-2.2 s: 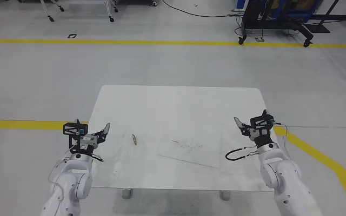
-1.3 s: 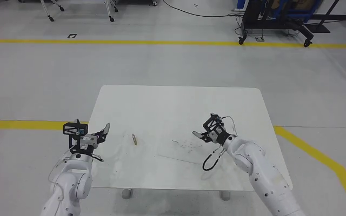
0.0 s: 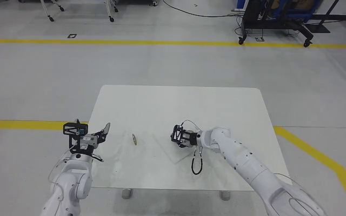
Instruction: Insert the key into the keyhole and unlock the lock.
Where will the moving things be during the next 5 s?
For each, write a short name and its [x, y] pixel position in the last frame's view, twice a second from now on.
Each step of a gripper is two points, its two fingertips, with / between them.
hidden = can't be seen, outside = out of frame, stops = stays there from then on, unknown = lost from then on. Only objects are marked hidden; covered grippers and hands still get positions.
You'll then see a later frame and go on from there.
clear plastic sheet: [183, 139] [184, 134] [183, 132] [183, 131] [183, 131] [185, 132] stops
robot's left gripper: [77, 120]/[112, 124] [77, 120]/[112, 124] [105, 119]/[138, 132] [132, 119]/[159, 137] [143, 113]/[165, 132] [150, 114]/[171, 132] [151, 112]/[171, 130] [108, 96]/[138, 111] [94, 107]/[125, 120] [127, 121]/[142, 133] [143, 125]/[143, 129]
robot's right gripper: [171, 138]/[171, 138] [172, 132]/[172, 131] [173, 130]/[173, 129] [173, 129]/[173, 129] [174, 129]/[174, 129] [176, 128]/[176, 128] [180, 122]/[180, 122] [181, 120]/[181, 120] [186, 107]/[186, 107] [184, 106]/[184, 106] [184, 103]/[184, 103]

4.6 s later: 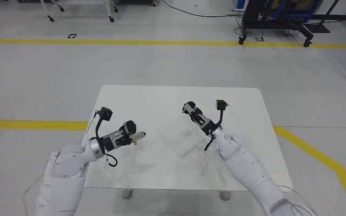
small silver key: [183, 112] [180, 112] [172, 113] [165, 115] [162, 117] [162, 118] [162, 117] [162, 117] [161, 118] [161, 118] [160, 122]
robot's left gripper: [135, 125]/[144, 135] [146, 123]/[146, 128] [159, 119]/[161, 120] [161, 119]/[164, 119] [162, 118]/[163, 118] [158, 114]/[158, 114] [158, 117]/[160, 116] stops
robot's right gripper: [184, 104]/[184, 104] [181, 104]/[181, 104] [173, 103]/[173, 104] [165, 108]/[165, 108] [163, 109]/[163, 109] [163, 110]/[163, 110] [164, 109]/[164, 109] [163, 109]/[163, 109] [163, 110]/[163, 110] [162, 110]/[163, 110] [165, 111]/[168, 111]

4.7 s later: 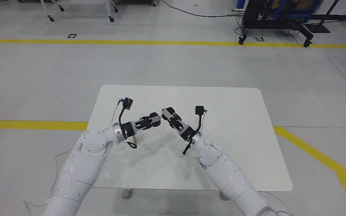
small silver key: [161, 118] [160, 124] [159, 130] [160, 133] [161, 134] [163, 136] [166, 131] [169, 127] stops
robot's left gripper: [161, 117]/[161, 117] [160, 119]/[160, 119] [157, 130]/[157, 130] [160, 135]/[160, 135] [161, 136]/[161, 136] [161, 135]/[161, 135] [150, 127]/[155, 125] [115, 136]/[140, 138] [123, 138]/[140, 136] [131, 137]/[139, 136] [134, 137]/[135, 137]
robot's right gripper: [163, 110]/[165, 110] [165, 115]/[169, 114] [170, 122]/[169, 126] [167, 129]/[166, 132] [165, 132]/[165, 134] [165, 134]/[165, 134] [171, 126]/[171, 127] [173, 125]/[173, 125] stops

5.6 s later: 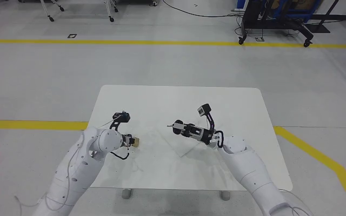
small silver key: [170, 126] [170, 126] [168, 126] [165, 127] [164, 126] [168, 122] [172, 118] [168, 119] [166, 118] [165, 116] [164, 114]
brass padlock: [135, 141] [148, 124] [151, 128] [154, 132] [154, 131] [155, 123] [158, 116] [155, 109] stops
robot's left gripper: [133, 140]/[133, 140] [146, 124]/[146, 124] [158, 133]/[158, 132] [162, 135]/[162, 135] [159, 128]/[159, 128] [157, 115]/[157, 115] [162, 114]/[162, 113] [155, 101]/[155, 101] [158, 103]/[158, 102] [160, 104]/[160, 104] [157, 102]/[157, 102]
robot's right gripper: [173, 125]/[173, 125] [173, 125]/[173, 125] [173, 116]/[172, 117] [165, 122]/[165, 122] [168, 123]/[168, 123] [172, 118]/[172, 118] [175, 117]/[174, 117] [175, 116]/[175, 116] [169, 116]/[169, 116] stops

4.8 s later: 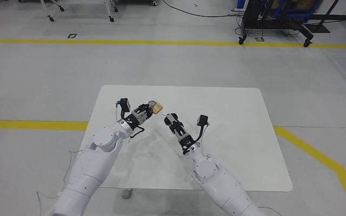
brass padlock: [156, 107] [157, 108] [157, 108] [158, 108] [157, 108] [159, 110] [158, 110] [159, 111] [161, 113] stops
robot's left gripper: [157, 102]/[157, 102] [158, 102]/[158, 102] [158, 103]/[158, 103] [159, 103]/[159, 103] [158, 103]/[158, 102] [160, 104]/[160, 104] [159, 104]/[159, 104] [160, 106]/[160, 106] [164, 110]/[163, 109] [164, 110]/[164, 109] [161, 106]/[161, 106]
robot's right gripper: [168, 114]/[168, 114] [167, 112]/[167, 112] [166, 113]/[166, 113] [167, 112]/[167, 112] [163, 114]/[163, 114] [163, 113]/[163, 113] [164, 112]/[167, 115] [167, 114]/[169, 118] [169, 116]/[168, 117] [164, 116]/[164, 116] [166, 119]/[163, 124]

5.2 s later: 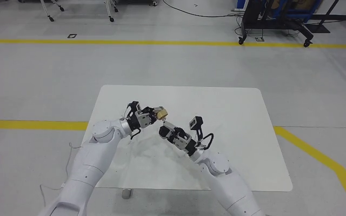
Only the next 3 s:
small silver key: [164, 118] [164, 120] [165, 120] [167, 123] [173, 138] [181, 139] [181, 139]
brass padlock: [162, 113] [163, 116] [162, 115] [163, 116] [172, 131] [176, 134] [175, 134]
robot's left gripper: [164, 109]/[164, 108] [166, 112]/[166, 111] [166, 109]/[166, 109] [161, 105]/[161, 105] [175, 128]/[175, 128] [172, 132]/[177, 129] [158, 123]/[173, 112]
robot's right gripper: [165, 121]/[161, 128] [165, 121]/[164, 123] [165, 120]/[164, 120] [169, 116]/[165, 121] [222, 108]/[197, 118] [222, 108]/[197, 118] [220, 103]/[197, 114]

